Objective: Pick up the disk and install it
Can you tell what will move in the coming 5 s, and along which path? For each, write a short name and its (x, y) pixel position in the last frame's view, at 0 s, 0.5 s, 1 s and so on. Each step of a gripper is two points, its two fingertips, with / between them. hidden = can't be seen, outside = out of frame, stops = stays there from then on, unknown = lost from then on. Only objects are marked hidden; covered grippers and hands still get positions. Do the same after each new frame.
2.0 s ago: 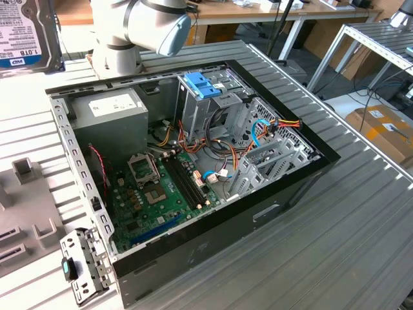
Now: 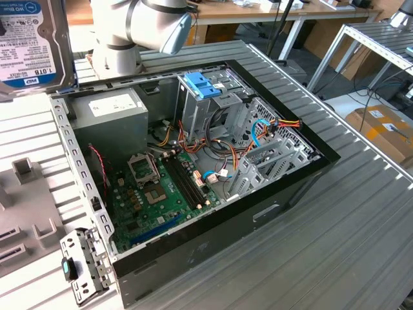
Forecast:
hard disk in blue caddy: (19, 37) (21, 41) (23, 46) (25, 51) (26, 55) (28, 60) (29, 64) (31, 68) (32, 73) (34, 77) (36, 82)
gripper: outside outside/(2, 46) outside/(5, 53) (2, 46)/(7, 59) (4, 50)/(10, 65) (6, 56)/(12, 70) (8, 60)/(14, 75) (10, 64)/(16, 79) (12, 69)/(18, 84) (15, 73)/(21, 89) (17, 79)/(24, 96)

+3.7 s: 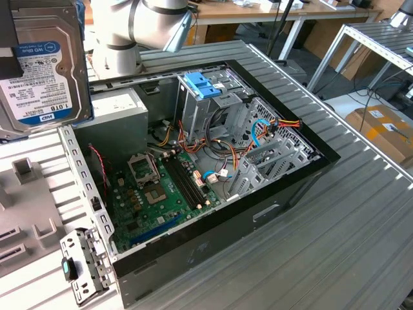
hard disk in blue caddy: (31, 70) (33, 74) (35, 79) (36, 84) (39, 90) (42, 97) (45, 103) (47, 108) (50, 112) (53, 117) (55, 121)
gripper: (11, 66)/(17, 81) (13, 71)/(19, 86) (16, 76)/(22, 92) (19, 82)/(25, 98) (21, 86)/(27, 103) (24, 92)/(31, 109) (28, 99)/(35, 117) (31, 104)/(38, 122) (33, 108)/(41, 126) (36, 112)/(44, 131) (40, 119)/(48, 138)

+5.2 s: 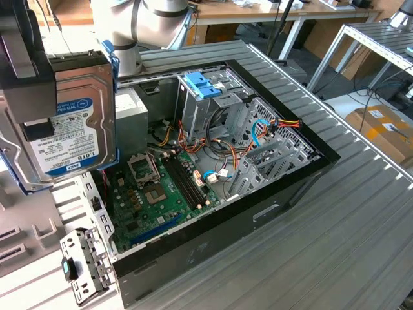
hard disk in blue caddy: (56, 123) (58, 126) (61, 131) (64, 135) (68, 139) (74, 141) (83, 141) (96, 138) (110, 135) (125, 130) (140, 126)
gripper: (41, 120)/(49, 139) (44, 125)/(52, 144) (47, 129)/(55, 148) (50, 133)/(59, 153) (53, 137)/(62, 157) (58, 141)/(67, 161) (69, 140)/(78, 160) (82, 137)/(92, 156) (97, 134)/(108, 152) (112, 130)/(123, 148) (127, 126)/(138, 144)

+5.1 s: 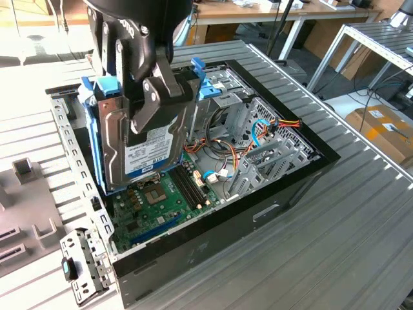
hard disk in blue caddy: (142, 125) (153, 123) (163, 121) (174, 119) (182, 118) (191, 116) (200, 114) (210, 113) (219, 112) (226, 112) (232, 112)
gripper: (129, 126)/(140, 143) (140, 123)/(152, 140) (152, 120)/(164, 136) (161, 118)/(173, 134) (171, 116)/(183, 131) (179, 114)/(191, 129) (186, 113)/(198, 128) (193, 111)/(205, 126) (202, 110)/(214, 124) (208, 109)/(220, 123) (214, 108)/(227, 122)

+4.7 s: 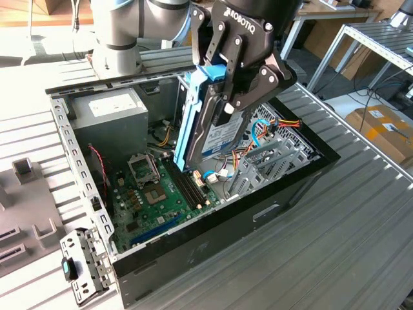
hard disk in blue caddy: (229, 112) (234, 112) (238, 113) (242, 113) (245, 113) (248, 113) (254, 115) (260, 118) (265, 122) (272, 126) (280, 129)
gripper: (210, 108)/(223, 122) (217, 107)/(230, 121) (226, 107)/(239, 121) (235, 109)/(248, 123) (236, 109)/(249, 123) (239, 108)/(250, 123) (244, 110)/(256, 125) (250, 114)/(262, 129) (256, 118)/(269, 133) (262, 121)/(274, 137) (271, 125)/(283, 140)

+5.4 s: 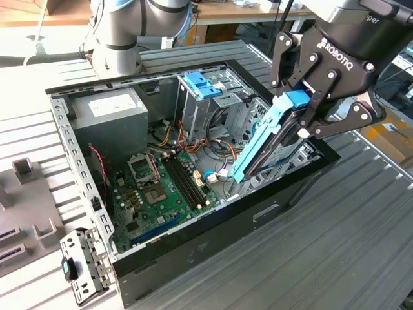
hard disk in blue caddy: (287, 129) (296, 126) (305, 123) (313, 118) (318, 112) (321, 106) (321, 105) (322, 105) (322, 105) (319, 106) (315, 107)
gripper: (277, 125)/(290, 141) (288, 123)/(301, 138) (301, 118)/(314, 132) (311, 114)/(324, 128) (317, 107)/(329, 120) (319, 101)/(331, 113) (320, 100)/(332, 112) (320, 99)/(332, 112) (320, 99)/(332, 112) (318, 100)/(330, 112) (315, 102)/(327, 114)

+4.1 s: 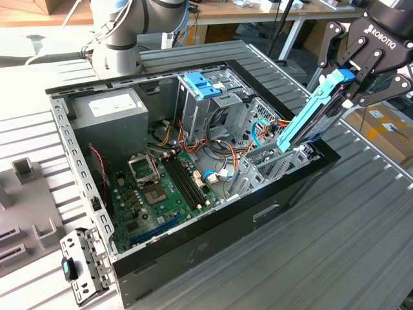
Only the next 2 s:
hard disk in blue caddy: (322, 105) (318, 106) (314, 108) (310, 109) (305, 111)
gripper: (320, 100)/(332, 112) (318, 100)/(330, 113) (315, 102)/(327, 114) (309, 105)/(321, 117) (304, 106)/(315, 119)

